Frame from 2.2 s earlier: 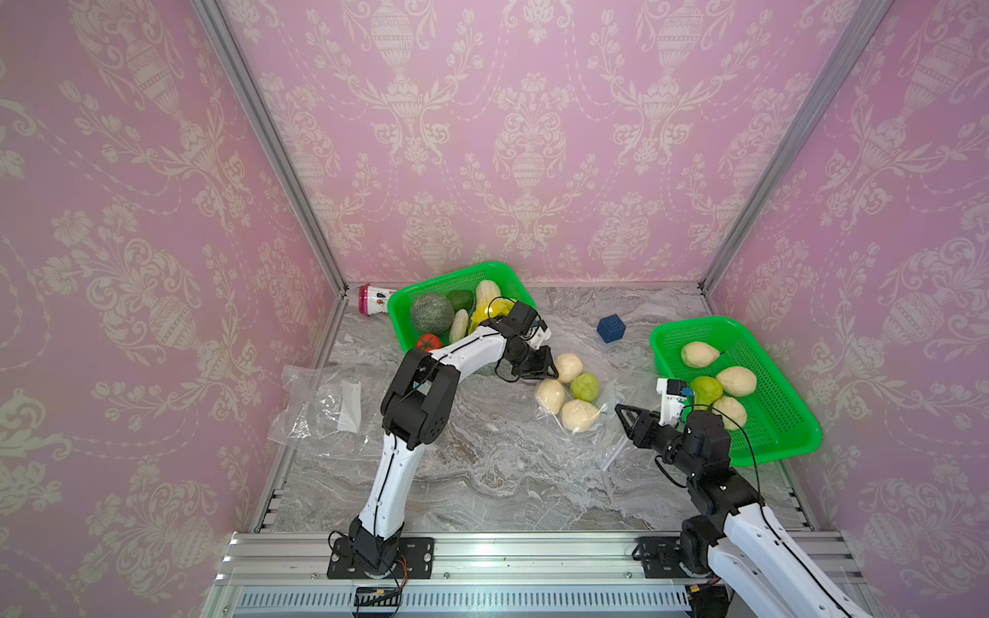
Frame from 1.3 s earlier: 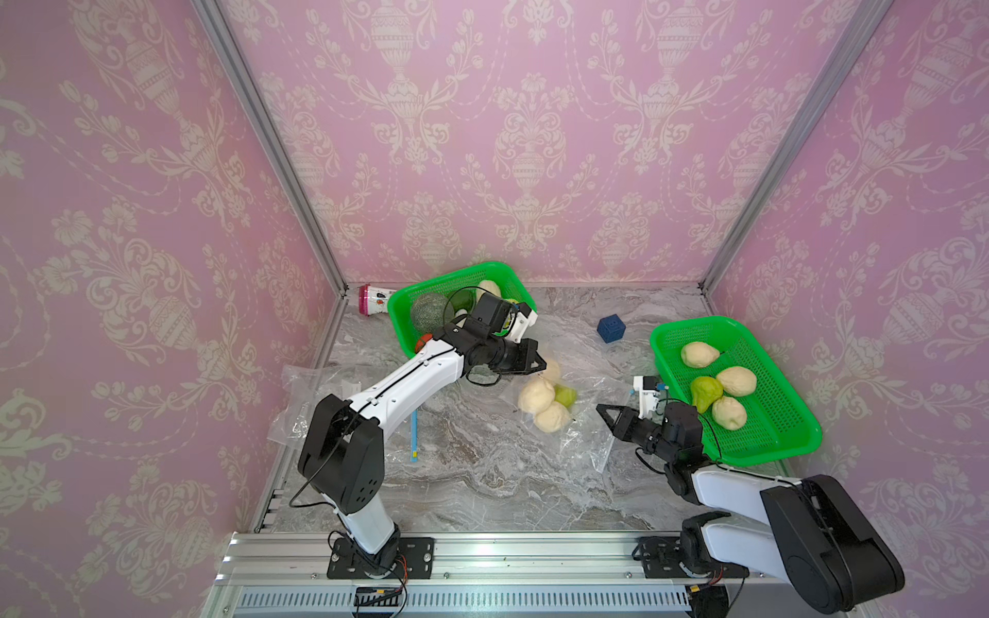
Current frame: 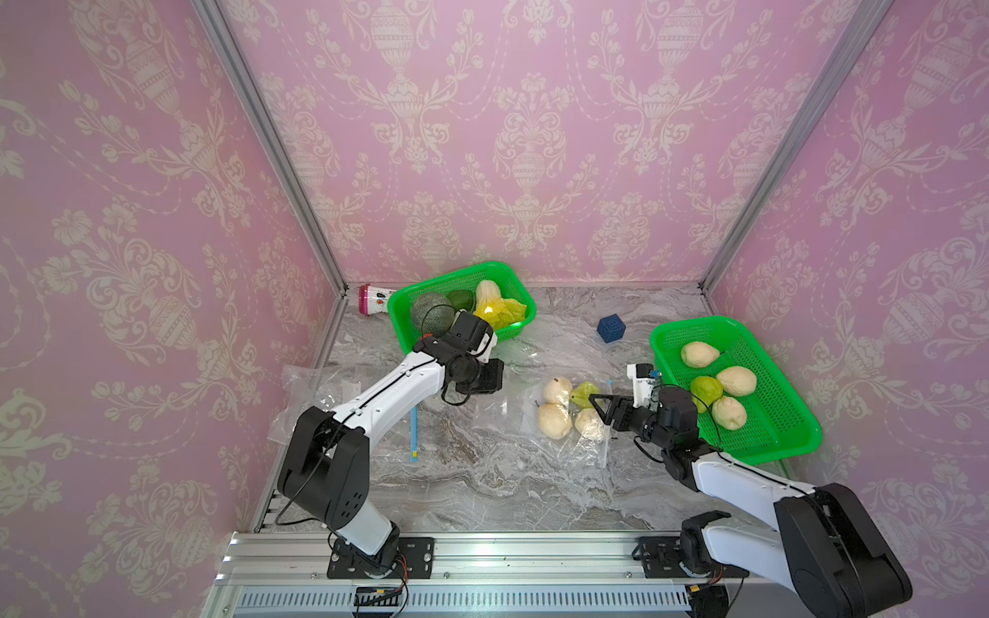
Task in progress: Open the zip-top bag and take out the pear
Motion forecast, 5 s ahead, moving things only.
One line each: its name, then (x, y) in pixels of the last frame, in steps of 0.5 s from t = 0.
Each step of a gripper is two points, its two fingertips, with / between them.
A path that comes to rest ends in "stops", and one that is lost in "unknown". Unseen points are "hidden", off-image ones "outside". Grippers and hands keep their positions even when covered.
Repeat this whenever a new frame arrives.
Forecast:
cream pear: (590, 423) (590, 423) (590, 423) (590, 423) (591, 423) (596, 423) (599, 428) (615, 434) (670, 386) (698, 360) (687, 357)
cream pear: (558, 392) (549, 389) (537, 396) stops
right gripper: (589, 396)/(593, 402) (618, 399)/(623, 405) (609, 404)/(614, 414) (598, 410)/(603, 423) (589, 414)/(593, 431) (587, 411)/(590, 431) (588, 416)/(591, 438) (601, 419)/(604, 442) (657, 373)/(660, 393) (690, 346)/(693, 366) (682, 332)/(687, 350)

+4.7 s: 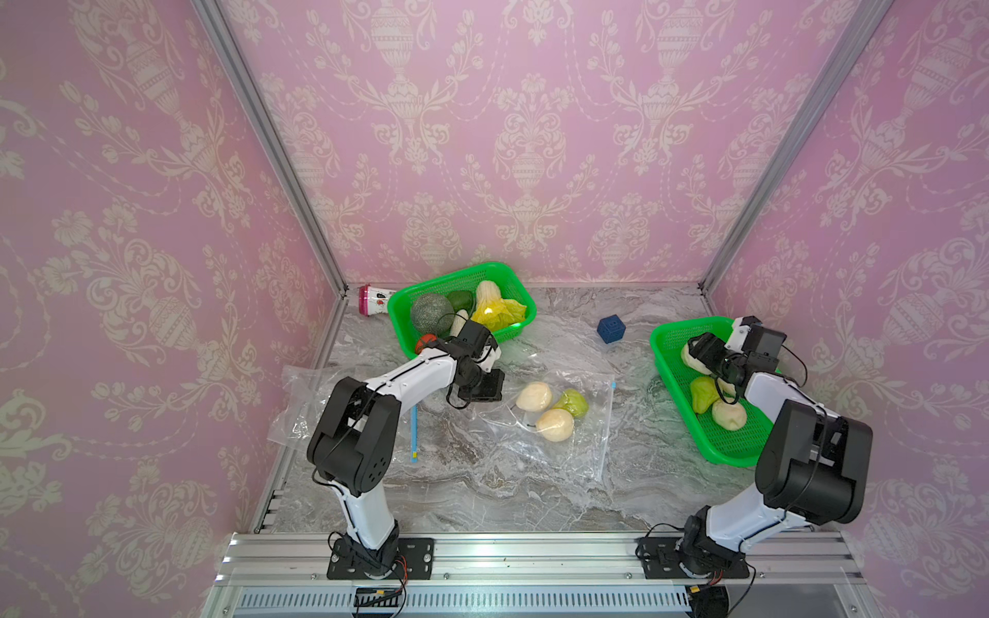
right gripper: (689, 341)/(694, 362) (677, 326)/(683, 343) (651, 353)/(657, 369) (627, 380)/(632, 394) (607, 404)/(611, 419) (589, 416)/(596, 434) (591, 416)/(599, 436) (601, 418)/(604, 437) (590, 412)/(595, 432) (585, 409)/(593, 430) (593, 407)/(604, 428)

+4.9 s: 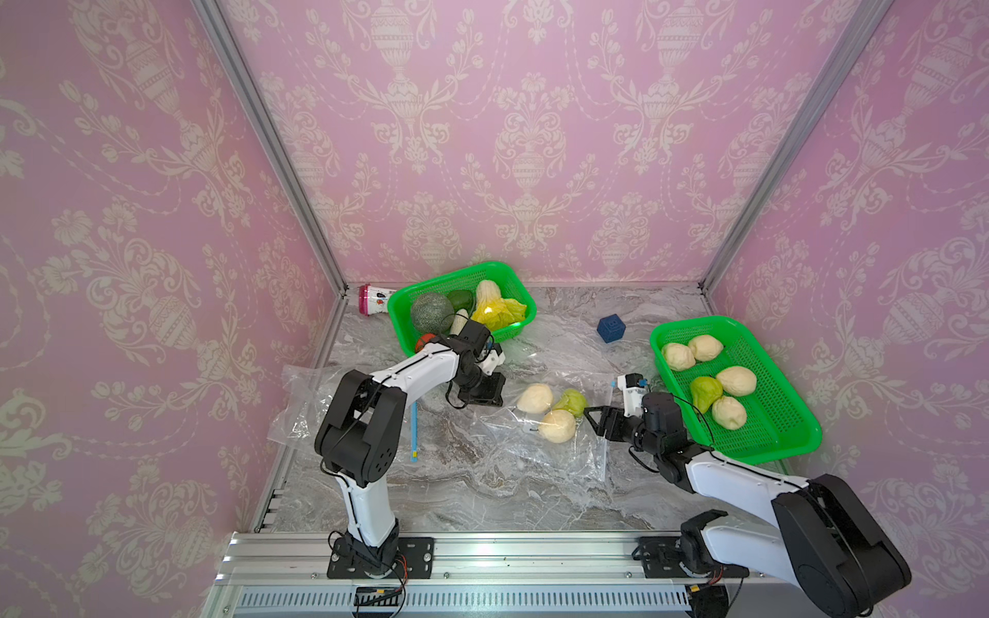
green pear: (570, 403) (572, 403) (572, 403) (572, 403) (573, 403) (577, 400) (581, 397) (621, 387) (709, 383) (754, 396) (748, 399)
right gripper: (584, 409)/(595, 431) (630, 399)/(638, 417) (612, 419)/(623, 430) (597, 407)/(599, 423) (581, 396)/(586, 415) (576, 391)/(582, 412) (580, 386)/(583, 408) (620, 376)/(622, 397) (708, 374)/(707, 392) (754, 384)/(747, 398) (721, 380)/(717, 395)

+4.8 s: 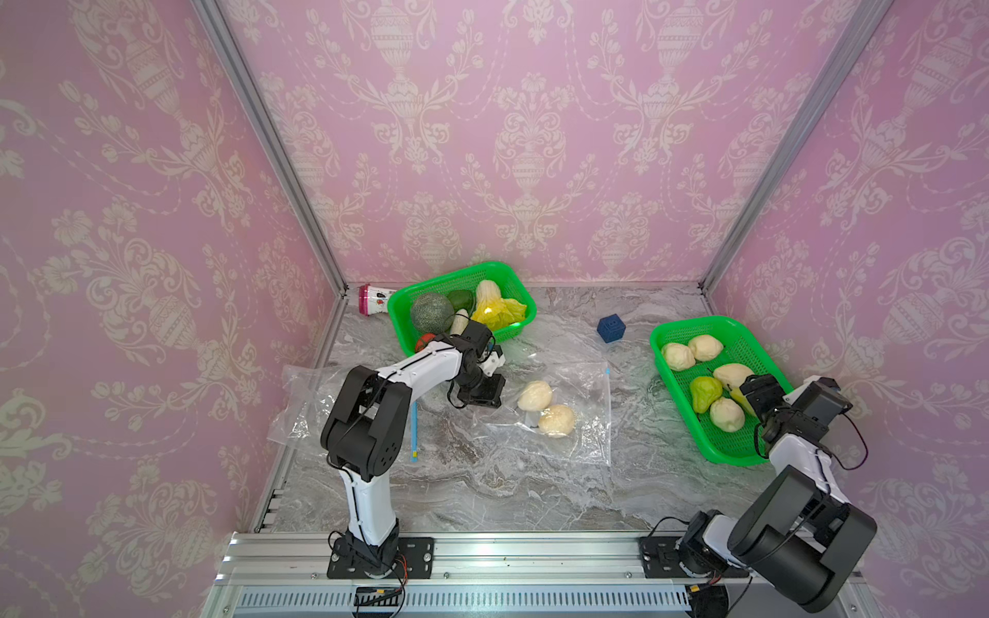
cream pear: (558, 420) (558, 420) (558, 420) (558, 420) (556, 421) (549, 424) (541, 430) (538, 434) (541, 433) (536, 433) (531, 432)
right gripper: (748, 379)/(740, 392) (667, 383)/(671, 399) (613, 404)/(625, 420) (609, 415)/(617, 429) (594, 407)/(597, 424) (574, 403)/(578, 422) (559, 412)/(565, 432) (559, 415)/(567, 438) (578, 416)/(580, 434) (564, 418)/(567, 439) (545, 422)/(551, 444)

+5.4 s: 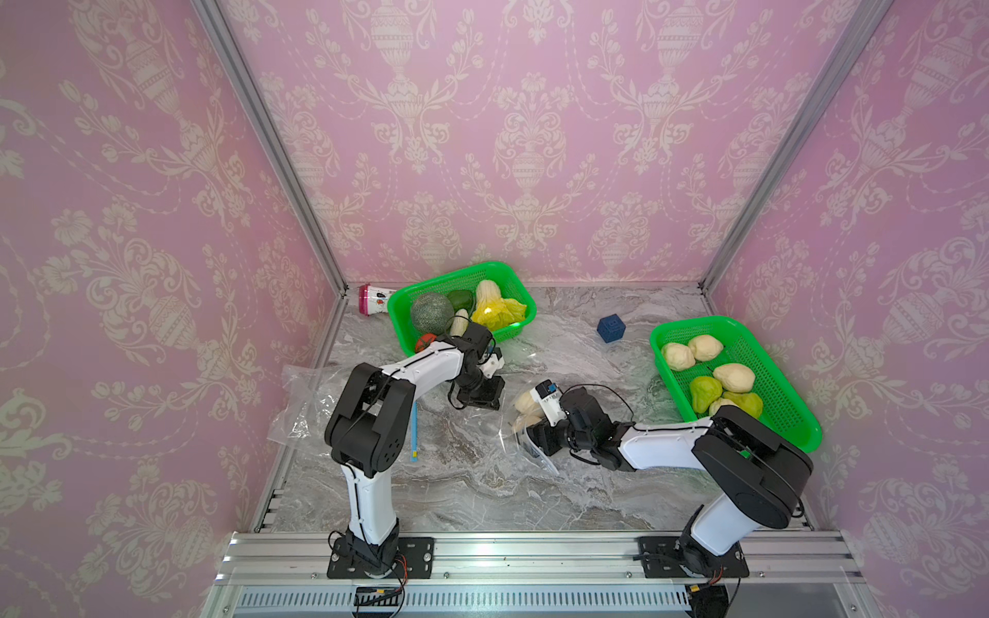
cream pear: (530, 428) (562, 411) (664, 379) (705, 360) (695, 370) (689, 379) stops
left gripper: (499, 408)/(499, 405) (499, 406)/(499, 403) (494, 404)/(494, 401) (491, 403)/(491, 400) (491, 403)/(491, 400) (491, 403)/(491, 400) (491, 403)/(491, 400) (491, 403)/(491, 400) (496, 401)/(496, 398) (514, 394)/(514, 391) (519, 389)/(519, 386)
right gripper: (527, 428)/(538, 445) (553, 413)/(564, 436) (657, 369)/(659, 392) (700, 346)/(698, 366) (703, 334)/(700, 354) (644, 367)/(652, 385) (597, 410)/(610, 425) (581, 415)/(584, 431) (562, 409)/(561, 429) (555, 400)/(552, 423) (538, 399)/(536, 422)

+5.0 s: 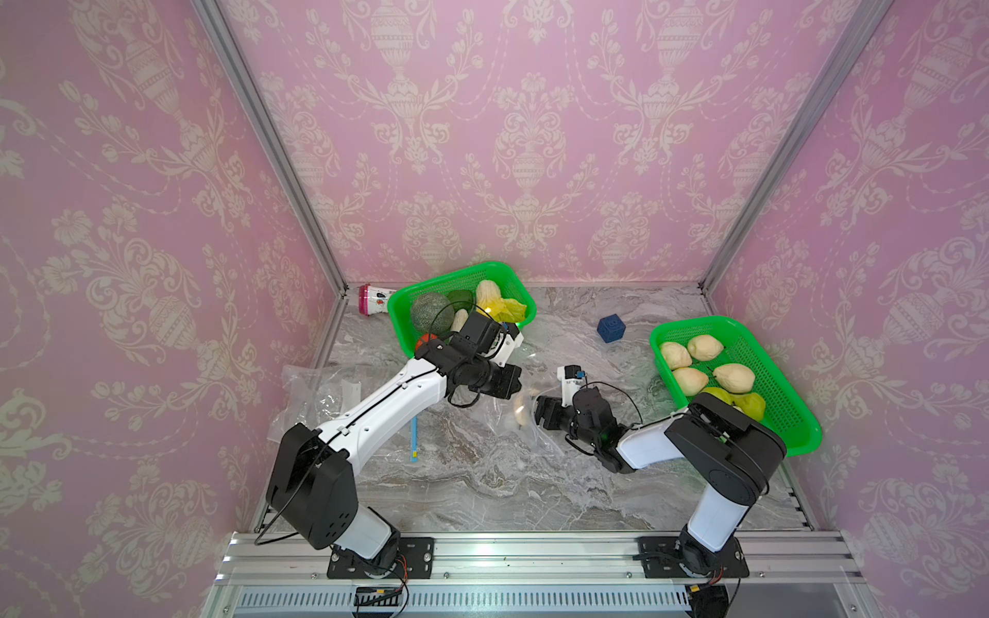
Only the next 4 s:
clear zip-top bag: (527, 408) (522, 405) (520, 405) (508, 400) stops
cream pear: (530, 409) (544, 396) (595, 384) (697, 366) (717, 379) (708, 368) stops
left gripper: (519, 389)/(519, 386) (512, 396)/(512, 392) (487, 401)/(487, 398) (473, 396)/(473, 392) (467, 383)/(468, 371) (470, 365)/(474, 349) (465, 369)/(479, 346) (428, 399)/(433, 371) (423, 409)/(423, 382)
right gripper: (538, 399)/(536, 422) (535, 389)/(535, 413) (581, 373)/(587, 398) (686, 349)/(683, 371) (714, 360)/(706, 377) (709, 343)/(703, 362) (630, 324)/(649, 352) (624, 334)/(640, 365) (651, 365)/(647, 397)

